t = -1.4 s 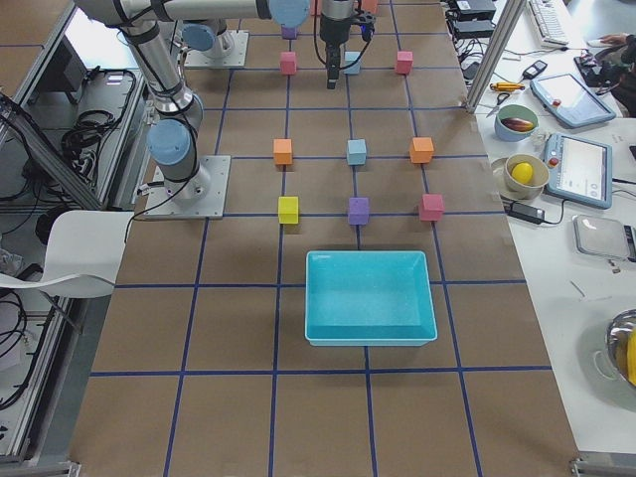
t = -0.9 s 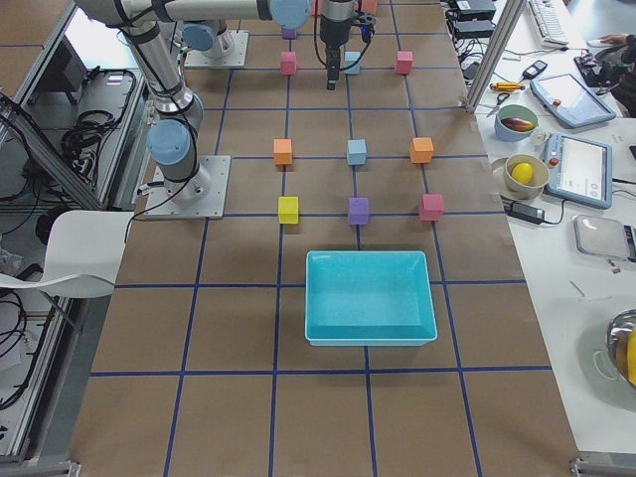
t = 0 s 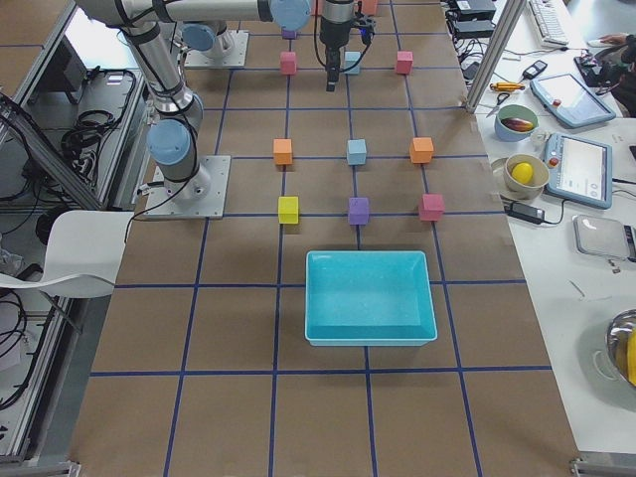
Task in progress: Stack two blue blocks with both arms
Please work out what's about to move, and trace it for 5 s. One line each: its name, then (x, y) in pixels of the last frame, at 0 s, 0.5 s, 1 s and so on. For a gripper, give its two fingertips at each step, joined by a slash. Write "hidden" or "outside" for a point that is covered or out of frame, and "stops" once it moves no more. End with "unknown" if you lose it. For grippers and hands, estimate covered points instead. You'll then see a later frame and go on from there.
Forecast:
light blue block: (357, 152) (357, 152) (357, 152) (357, 152) (357, 152) (356, 152) (359, 149) (364, 145) (370, 126) (377, 104) (376, 103)
left gripper: (331, 91)/(331, 82) (344, 105)/(344, 96) (357, 119)/(357, 109) (362, 137)/(362, 126) (363, 152)/(363, 140) (361, 157)/(361, 145) (362, 156)/(362, 144) (365, 150)/(365, 139) (371, 130)/(371, 120) (378, 108)/(378, 99) (376, 107)/(376, 98)

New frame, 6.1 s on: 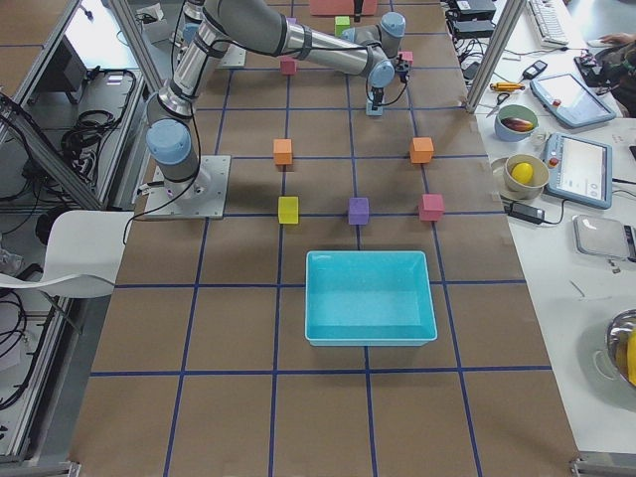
light blue block: hidden hidden (352, 63) (352, 63) (352, 63) (357, 61) (370, 56) (375, 71) (378, 83) (378, 87) (378, 89)
left gripper: (375, 109)/(375, 98) (376, 103)/(376, 93) (372, 98)/(372, 89) (355, 97)/(355, 89) (338, 97)/(338, 88) (330, 96)/(330, 87) stops
right gripper: (358, 22)/(358, 15) (355, 45)/(355, 37) (353, 62)/(353, 54) (353, 65)/(353, 56) (353, 67)/(353, 58) (358, 66)/(358, 58) (370, 62)/(370, 53) (375, 77)/(375, 68) (379, 90)/(379, 80) (379, 95)/(379, 84) (378, 99)/(378, 87)

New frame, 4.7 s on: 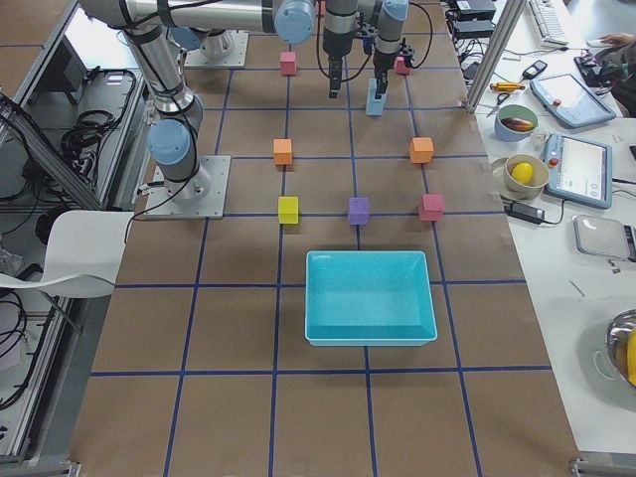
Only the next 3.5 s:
right gripper: (379, 97)/(379, 86) (378, 101)/(378, 88) (378, 69)/(378, 59) (378, 32)/(378, 24) outside outside outside outside

